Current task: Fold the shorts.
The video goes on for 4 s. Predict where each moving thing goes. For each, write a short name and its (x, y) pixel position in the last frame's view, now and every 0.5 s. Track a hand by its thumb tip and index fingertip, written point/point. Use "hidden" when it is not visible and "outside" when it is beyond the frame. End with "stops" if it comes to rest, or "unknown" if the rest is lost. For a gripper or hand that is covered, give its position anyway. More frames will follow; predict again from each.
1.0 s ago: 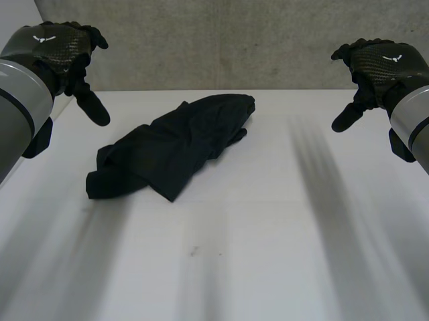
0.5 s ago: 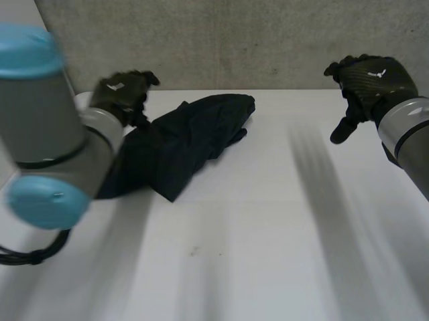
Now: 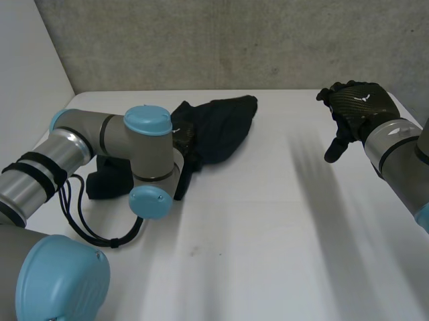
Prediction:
dark shorts: (176, 144) (190, 167) (184, 181) (185, 189) (188, 188) (196, 184) (198, 184) (175, 171) (192, 211)
left robot hand: (196, 167)/(195, 141) (168, 167)/(174, 142) (163, 175)/(169, 150) (160, 231)/(155, 193) (132, 236)/(130, 191) (174, 253)/(164, 205) (170, 224)/(169, 205) (86, 137)/(95, 111) (139, 168)/(146, 148)
right robot hand: (329, 159)/(318, 98) (271, 190)/(245, 128) (255, 181)/(242, 151) (265, 185)/(250, 154) (272, 170)/(261, 142) (268, 154)/(253, 126) (259, 156)/(242, 125) (295, 148)/(274, 118) (267, 175)/(253, 151)

